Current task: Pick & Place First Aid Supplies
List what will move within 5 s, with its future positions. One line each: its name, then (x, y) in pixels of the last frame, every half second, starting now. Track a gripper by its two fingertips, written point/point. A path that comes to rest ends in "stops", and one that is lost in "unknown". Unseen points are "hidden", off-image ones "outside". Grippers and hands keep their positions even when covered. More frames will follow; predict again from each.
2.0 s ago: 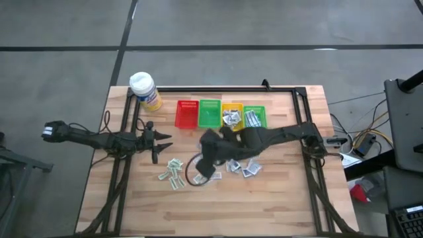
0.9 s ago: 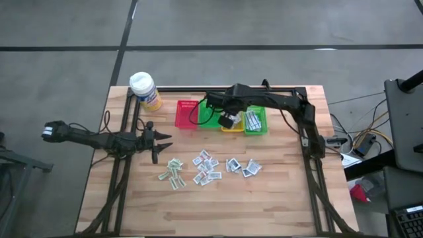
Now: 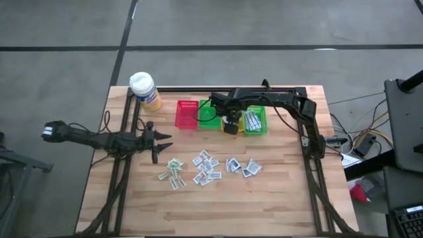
robot's right gripper: (232, 120)/(232, 120) (231, 119)/(231, 119) (232, 119)/(233, 114) (237, 116)/(239, 111) (227, 140)/(229, 135) (233, 166)/(235, 161) (244, 176)/(247, 169) (240, 178)/(243, 171) (228, 171)/(232, 164) (226, 168)/(230, 162) (227, 167)/(232, 161)

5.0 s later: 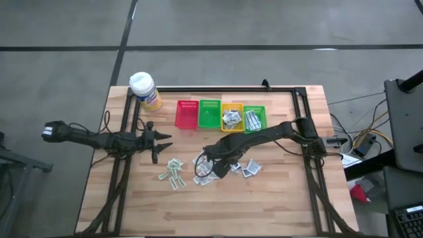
white and blue packet: (234, 165) (235, 166) (235, 167) (236, 167) (234, 166) (232, 159) (232, 147) hidden (229, 122) stops
robot's right gripper: (227, 167)/(232, 161) (228, 167)/(233, 162) (229, 168)/(235, 163) (231, 167)/(235, 163) (232, 166)/(233, 164) (232, 163)/(233, 163) (237, 142)/(237, 141) (231, 114)/(232, 113) (229, 108)/(229, 107) (230, 110)/(231, 110) (234, 117)/(234, 116)

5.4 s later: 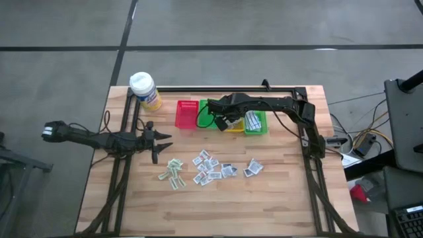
robot's right gripper: (233, 115)/(234, 115) (228, 116)/(229, 114) (227, 116)/(231, 112) (226, 124)/(229, 121) (226, 149)/(228, 144) (233, 171)/(235, 164) (247, 179)/(250, 172) (252, 178)/(256, 172) (249, 175)/(253, 169) stops

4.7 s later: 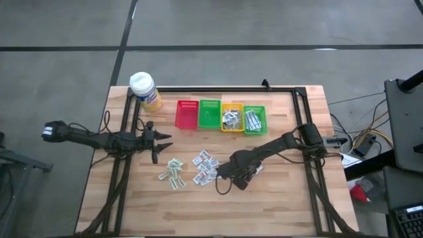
robot's right gripper: (251, 174)/(254, 169) (251, 173)/(254, 168) (250, 170)/(254, 165) (253, 169)/(255, 166) (254, 168)/(255, 167) (256, 170)/(256, 170) (259, 169)/(259, 169) (258, 165)/(258, 165) (251, 160)/(251, 160) (235, 142)/(235, 142) (232, 124)/(232, 124)

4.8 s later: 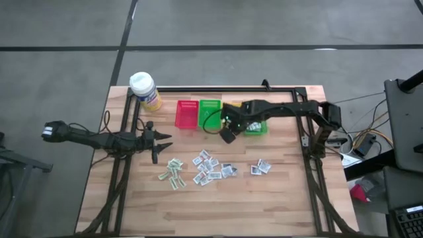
robot's right gripper: (232, 131)/(232, 131) (235, 115)/(235, 115) (230, 115)/(230, 115) (230, 116)/(230, 116) (228, 117)/(231, 114) (227, 112)/(230, 108) (230, 115)/(232, 111) (234, 140)/(236, 136) (231, 160)/(233, 155) (236, 167)/(238, 162) (234, 171)/(235, 166)

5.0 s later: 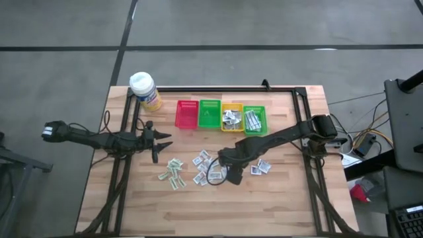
white and blue packet: (227, 171) (227, 171) (227, 171) (229, 170) (235, 169) (237, 166) hidden (233, 123) stops
robot's right gripper: (234, 171)/(235, 166) (234, 170)/(236, 165) (235, 171)/(237, 167) (237, 170)/(238, 168) (247, 169)/(247, 169) (246, 166)/(246, 166) (246, 143)/(246, 143) (232, 106)/(232, 106) (233, 98)/(233, 98) (232, 108)/(232, 108) (233, 115)/(233, 115)

